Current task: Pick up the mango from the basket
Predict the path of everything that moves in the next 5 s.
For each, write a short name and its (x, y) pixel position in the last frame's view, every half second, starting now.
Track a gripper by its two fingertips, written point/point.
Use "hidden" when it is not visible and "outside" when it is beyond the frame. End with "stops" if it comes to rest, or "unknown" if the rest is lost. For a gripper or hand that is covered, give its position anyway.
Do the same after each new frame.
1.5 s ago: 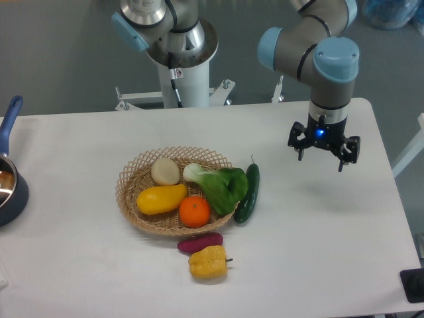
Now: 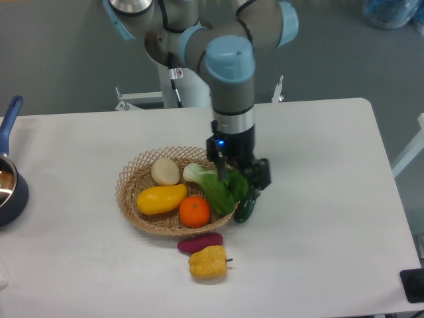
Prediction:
yellow mango: (162, 199) (162, 199) (162, 199) (162, 199) (162, 199) (162, 200) (162, 201) (164, 201) (173, 203) (194, 206) (261, 198)
orange: (195, 212) (195, 212) (195, 212) (195, 212) (195, 212) (195, 212) (195, 212) (198, 212) (201, 211) (205, 211) (200, 212)
purple sweet potato: (200, 242) (200, 242) (200, 242) (200, 242) (200, 242) (200, 242) (200, 242) (200, 242) (202, 242) (209, 242) (209, 242)
gripper: (259, 195)/(228, 178) (205, 200)/(179, 181) (181, 211)/(157, 189) (177, 212)/(154, 190) (176, 209)/(154, 187) (177, 211)/(155, 189) (175, 214)/(157, 195) (172, 212)/(160, 199) (181, 211)/(168, 199) (211, 211)/(194, 201) (267, 213)/(245, 206)

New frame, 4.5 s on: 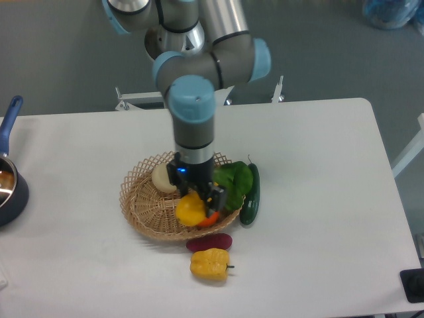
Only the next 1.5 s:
yellow mango: (194, 206) (261, 198) (328, 189) (333, 190)
orange: (205, 211) (200, 212) (196, 213) (196, 213)
gripper: (211, 211)/(194, 201) (267, 213)/(245, 206) (350, 190)/(327, 185) (353, 190)/(328, 185)

